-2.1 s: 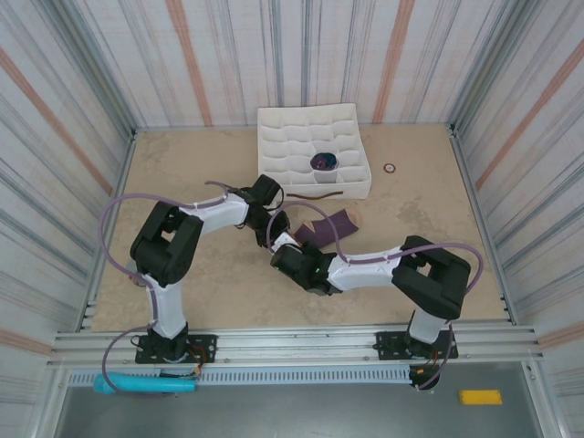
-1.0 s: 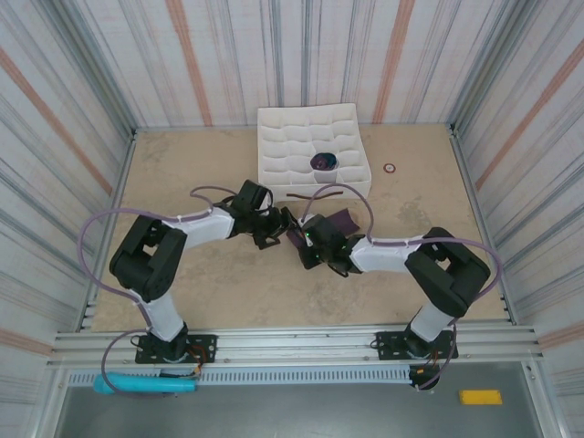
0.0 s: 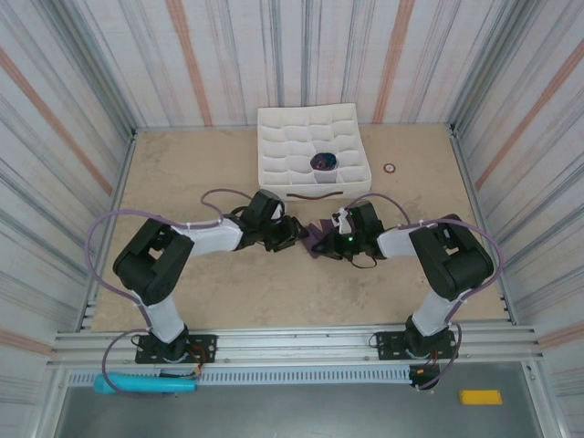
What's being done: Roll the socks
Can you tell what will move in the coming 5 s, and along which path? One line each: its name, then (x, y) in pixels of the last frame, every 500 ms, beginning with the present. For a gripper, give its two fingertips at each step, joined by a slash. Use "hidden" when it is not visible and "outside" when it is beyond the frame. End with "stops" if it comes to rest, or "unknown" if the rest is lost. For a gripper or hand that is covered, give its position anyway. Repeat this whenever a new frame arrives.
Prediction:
robot's left gripper: (295, 242)/(308, 235) (301, 241)/(311, 236) (306, 239)/(309, 237) (298, 240)/(300, 239) (292, 242)/(294, 241) (292, 244)/(294, 243) (288, 245)/(299, 238) (282, 239)/(299, 228) (294, 241)/(307, 235) (303, 242)/(315, 236) (309, 239)/(312, 238)
robot's right gripper: (313, 250)/(314, 251) (314, 250)/(315, 251) (314, 249)/(315, 251) (307, 250)/(323, 250) (299, 263)/(314, 249) (297, 257)/(307, 246) (304, 252)/(306, 250) (309, 247)/(311, 246) (314, 246)/(316, 247) (317, 246)/(318, 247) (318, 242)/(323, 248)

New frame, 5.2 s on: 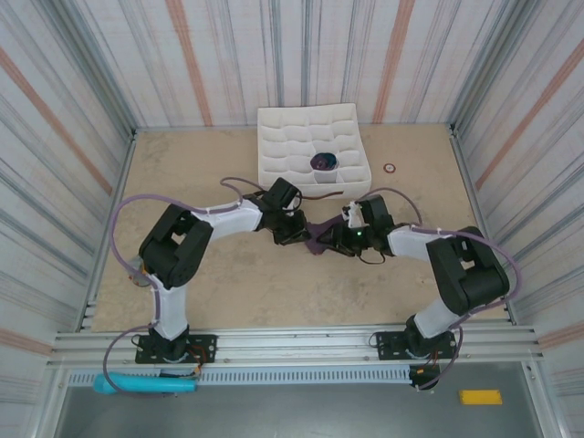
purple and tan socks: (328, 234) (323, 237) (317, 240) (316, 238) (318, 234) (323, 233) (328, 233) (329, 233) (329, 233) (331, 233) (323, 234)
robot's left gripper: (306, 239)/(309, 237) (297, 245)/(300, 243) (295, 247)/(298, 245) (294, 246)/(297, 245) (286, 245)/(303, 234) (289, 230)/(305, 220) (295, 238)/(308, 231) (303, 241)/(317, 235) (310, 237)/(322, 232) (316, 235)/(319, 234) (303, 237)/(306, 236)
robot's right gripper: (317, 240)/(327, 246) (301, 257)/(317, 247) (299, 266)/(313, 253) (302, 256)/(308, 251) (307, 251)/(310, 249) (313, 247)/(315, 247) (322, 247)/(324, 248) (324, 247)/(325, 248) (325, 246)/(326, 248) (329, 243)/(333, 247) (317, 251)/(334, 247)

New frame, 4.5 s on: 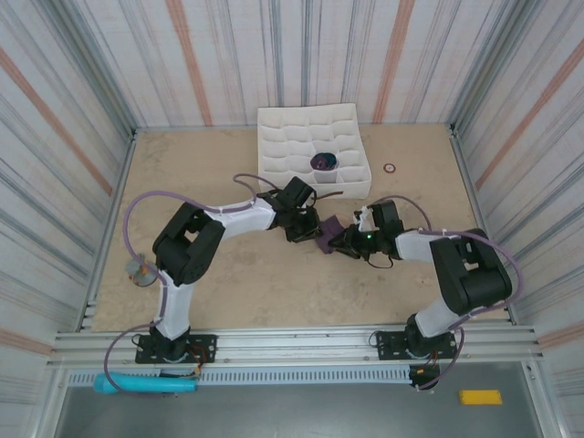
purple and tan socks: (331, 233) (323, 234) (314, 235) (311, 239) (302, 241) (292, 244) (292, 242) (295, 240) (300, 237) (304, 237) (308, 239)
robot's left gripper: (316, 235)/(319, 234) (303, 238)/(306, 236) (298, 241)/(301, 240) (296, 245)/(299, 243) (281, 245)/(303, 231) (281, 237)/(303, 221) (269, 237)/(294, 222) (252, 238)/(276, 223) (249, 248)/(272, 232) (275, 246)/(294, 233) (292, 242)/(306, 230)
robot's right gripper: (329, 243)/(333, 247) (316, 252)/(334, 247) (302, 264)/(317, 249) (297, 256)/(310, 243) (299, 249)/(303, 246) (288, 254)/(291, 251) (286, 253)/(290, 250) (293, 249)/(297, 247) (301, 245)/(305, 244) (305, 243)/(308, 243) (306, 244)/(309, 244)

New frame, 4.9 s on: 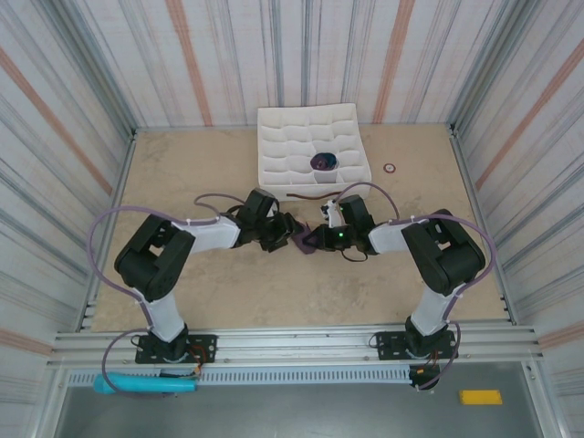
robot's left gripper: (288, 242)/(303, 230) (298, 243)/(309, 234) (304, 242)/(310, 239) (297, 239)/(303, 236) (296, 241)/(302, 238) (297, 241)/(302, 239) (294, 243)/(308, 234) (295, 235)/(309, 225) (299, 239)/(312, 231) (306, 238)/(317, 231) (312, 233)/(314, 231)
robot's right gripper: (305, 243)/(308, 244) (309, 245)/(312, 246) (317, 247)/(326, 249) (311, 256)/(330, 248) (302, 256)/(319, 244) (304, 251)/(312, 246) (311, 247)/(314, 246) (314, 244)/(317, 245) (315, 244)/(318, 245) (317, 244)/(320, 245) (317, 243)/(323, 246)

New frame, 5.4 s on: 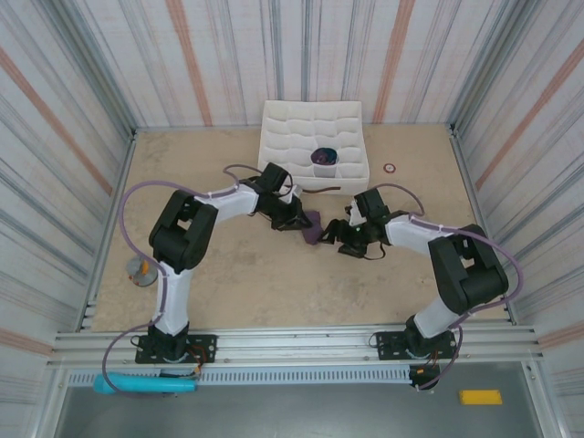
purple and tan socks: (312, 227) (310, 235) (308, 236) (307, 238) (309, 244) (321, 246) (331, 238) (339, 229) (341, 214) (338, 190) (317, 181)
white divided organizer box: (314, 148) (314, 148) (314, 148) (314, 148) (314, 148) (314, 148) (314, 147) (314, 147) (314, 147) (311, 153) (308, 171)
dark multicoloured sock roll: (324, 156) (324, 156) (324, 156) (324, 156) (324, 156) (324, 156) (324, 156) (324, 156) (324, 156) (321, 162) (319, 181)
robot's left gripper: (307, 228)/(310, 227) (305, 237)/(308, 236) (303, 238)/(305, 237) (296, 242)/(308, 237) (283, 243)/(295, 235) (257, 185)/(271, 178) (252, 182)/(266, 177) (245, 169)/(258, 163) (256, 173)/(266, 168) (260, 182)/(261, 181) (251, 209)/(251, 209)
robot's right gripper: (319, 240)/(338, 250) (309, 234)/(326, 240) (307, 235)/(319, 239) (308, 239)/(311, 240) (312, 243)/(315, 244) (327, 244)/(331, 244) (340, 232)/(343, 233) (345, 229)/(348, 230) (347, 214)/(351, 214) (343, 188)/(346, 189) (318, 176)/(322, 175)

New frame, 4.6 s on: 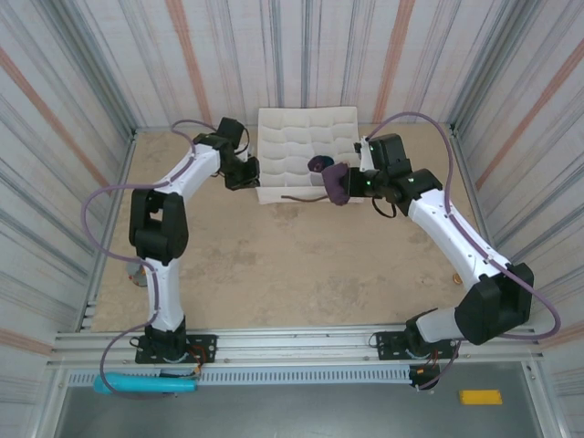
purple and tan socks: (336, 183) (312, 180) (294, 183) (292, 195) (293, 200) (293, 206) (296, 204) (300, 201) (304, 198) stops
white divided organizer box: (309, 155) (308, 175) (308, 188) (308, 188) (309, 189) (311, 192) (314, 190) (316, 187) stops
dark multicoloured sock roll: (320, 164) (319, 186) (318, 200) hidden hidden hidden hidden hidden (329, 200) stops
robot's left gripper: (259, 186)/(259, 186) (249, 214)/(250, 213) (249, 217)/(250, 216) (250, 217)/(250, 217) (250, 217)/(251, 217) (251, 218)/(251, 218) (254, 217)/(255, 216) (256, 217)/(274, 207) (229, 189)/(258, 181) (174, 195)/(206, 192) (175, 214)/(204, 212)
robot's right gripper: (341, 182)/(345, 183) (314, 176)/(318, 176) (293, 181)/(296, 179) (296, 194)/(299, 192) (297, 203)/(300, 201) (297, 212)/(299, 210) (297, 211)/(301, 208) (294, 200)/(315, 185) (321, 179)/(353, 164) (387, 198)/(421, 199) (397, 213)/(429, 219)

